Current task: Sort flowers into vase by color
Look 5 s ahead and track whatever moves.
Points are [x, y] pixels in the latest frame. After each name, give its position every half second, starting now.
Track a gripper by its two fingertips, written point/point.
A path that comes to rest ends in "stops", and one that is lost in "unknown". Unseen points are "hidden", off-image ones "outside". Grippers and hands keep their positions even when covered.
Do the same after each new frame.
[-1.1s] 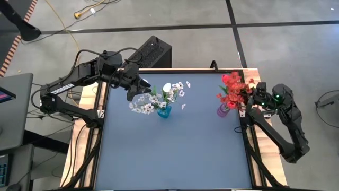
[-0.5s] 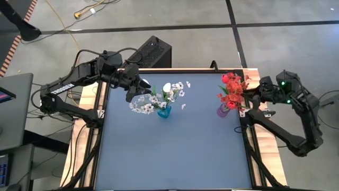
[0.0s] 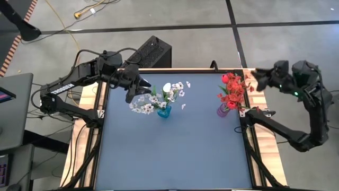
robot's left gripper: [151, 87]/[151, 92] [149, 75]/[150, 81] [142, 69]/[143, 74] [133, 71]/[134, 77] [125, 68]/[126, 73] [126, 69]/[127, 74] [127, 70]/[127, 75] [127, 71]/[127, 76] [126, 72]/[126, 77] [126, 73]/[126, 79] [129, 77]/[129, 83]
robot's right gripper: [248, 73]/[253, 71] [246, 56]/[251, 55] [255, 64]/[255, 64] [262, 70]/[262, 70] [261, 66]/[261, 66] [251, 69]/[251, 69] [244, 73]/[244, 73] [230, 80]/[230, 80] [230, 79]/[230, 79] [239, 77]/[239, 77] [238, 78]/[239, 77]

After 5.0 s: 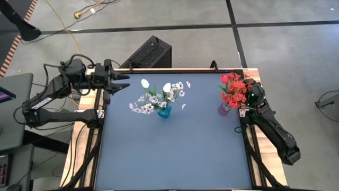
robot's left gripper: [129, 77]/[129, 83] [127, 76]/[129, 80] [129, 82]/[131, 84] [126, 83]/[128, 84] [124, 82]/[126, 84] [125, 85]/[127, 87] [126, 91]/[128, 93] stops

